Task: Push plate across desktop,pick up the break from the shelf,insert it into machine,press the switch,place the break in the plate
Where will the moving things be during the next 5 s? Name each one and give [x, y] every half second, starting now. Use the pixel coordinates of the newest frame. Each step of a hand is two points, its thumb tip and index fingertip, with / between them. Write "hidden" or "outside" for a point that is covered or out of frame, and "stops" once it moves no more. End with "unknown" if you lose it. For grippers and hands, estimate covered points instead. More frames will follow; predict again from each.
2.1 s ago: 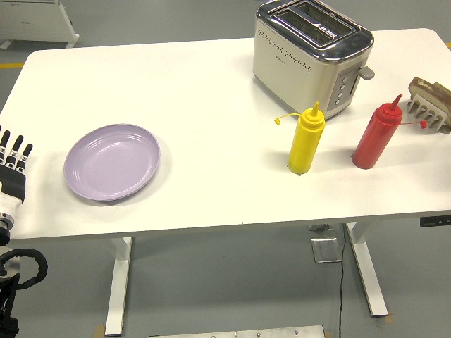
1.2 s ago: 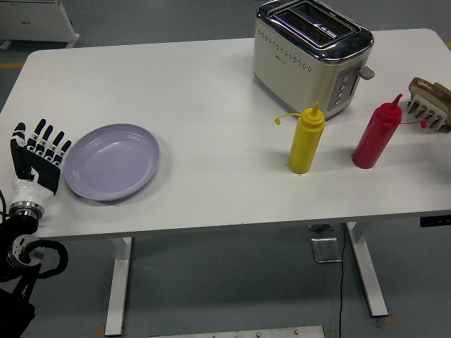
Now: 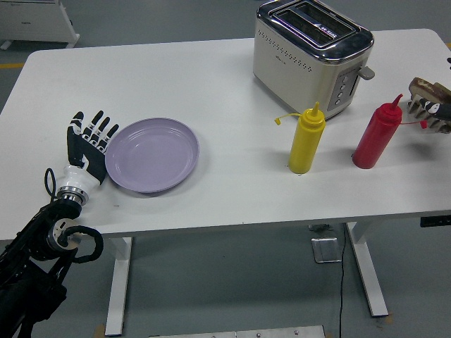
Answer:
purple plate: [152, 155] [181, 151] [203, 151] [214, 154] stops
slice of bread: [432, 101] [432, 101] [433, 99] [431, 89] [428, 61] [438, 20] [437, 5] hidden [352, 4] [338, 6] [323, 8]
left robot hand: [81, 112]/[102, 111] [111, 102]/[132, 102] [133, 98]/[154, 99] [147, 93]/[168, 94] [100, 88]/[124, 86] [9, 108]/[33, 101] [0, 132]/[0, 125] [0, 127]/[1, 121] [0, 123]/[5, 120] stops
right robot hand: [420, 101]/[447, 60] [416, 97]/[430, 69] [424, 95]/[430, 79] [433, 80]/[443, 64] [435, 52]/[438, 37] outside outside outside outside outside outside

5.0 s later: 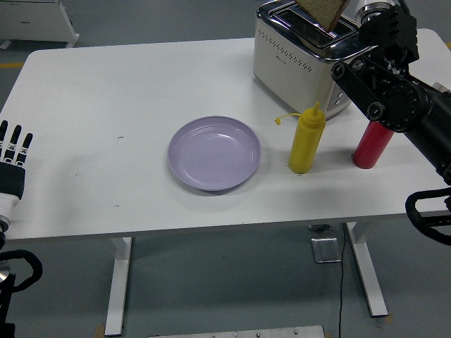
slice of bread: [323, 8] [318, 15] [314, 21] [308, 22] [300, 22] stops
right robot hand: outside [326, 0]/[329, 0] [318, 1]/[322, 0] [316, 2]/[321, 0] [324, 0]/[330, 0] outside [423, 0]/[433, 0] [428, 10]/[433, 1] [433, 40]/[422, 31] [418, 52]/[403, 47] [403, 60]/[383, 57]

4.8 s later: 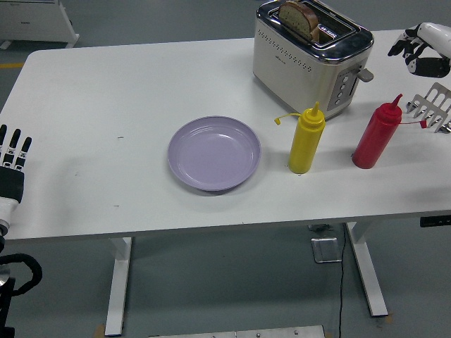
gray toaster lever: [365, 75] [365, 75] [365, 75] [362, 82] [359, 89] [359, 90] [362, 84] [365, 75] stops
right robot hand: [409, 60]/[388, 55] [394, 61]/[374, 59] [385, 71]/[366, 70] [378, 79]/[359, 80] [373, 86]/[356, 88] [375, 87]/[357, 88] [395, 74]/[377, 72] [437, 32]/[428, 11] [447, 4]/[447, 0] outside outside

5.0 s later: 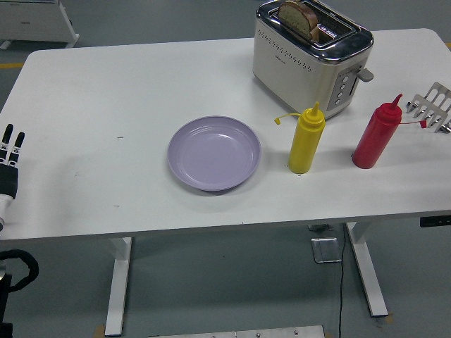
right robot hand: outside outside outside outside outside [341, 1]/[346, 0] [311, 4]/[316, 0] [294, 5]/[300, 0] [289, 8]/[296, 0] [283, 15]/[294, 0] [288, 20]/[300, 0]

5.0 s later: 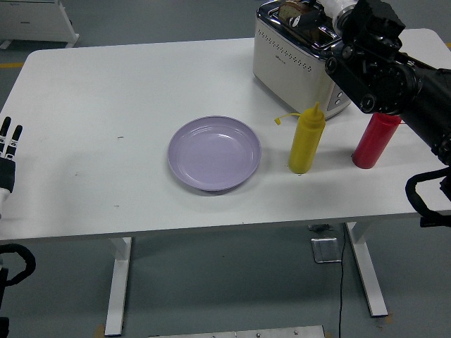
slice of bread: [299, 23] [299, 23] [300, 21] [305, 16] hidden [203, 34] [183, 121] [194, 137] [204, 135] [213, 138] [216, 140]
right robot hand: [288, 20]/[300, 0] [294, 20]/[304, 2] [299, 15]/[308, 3] [309, 0]/[315, 0] outside [200, 17]/[193, 14] [177, 90]/[170, 74] [189, 109]/[184, 96] [201, 109]/[197, 96] [210, 113]/[206, 100] [215, 115]/[211, 102]

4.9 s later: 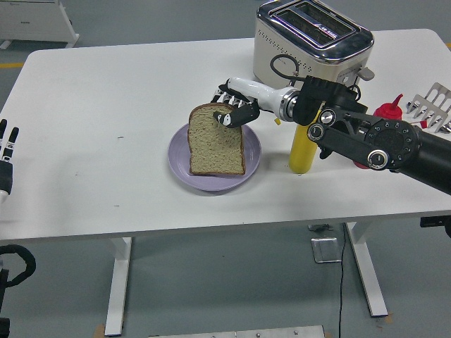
right robot hand: [214, 115]/[211, 102] [216, 117]/[212, 104] [217, 117]/[212, 101] [217, 117]/[209, 85] [214, 61]/[210, 41] outside outside outside outside outside outside

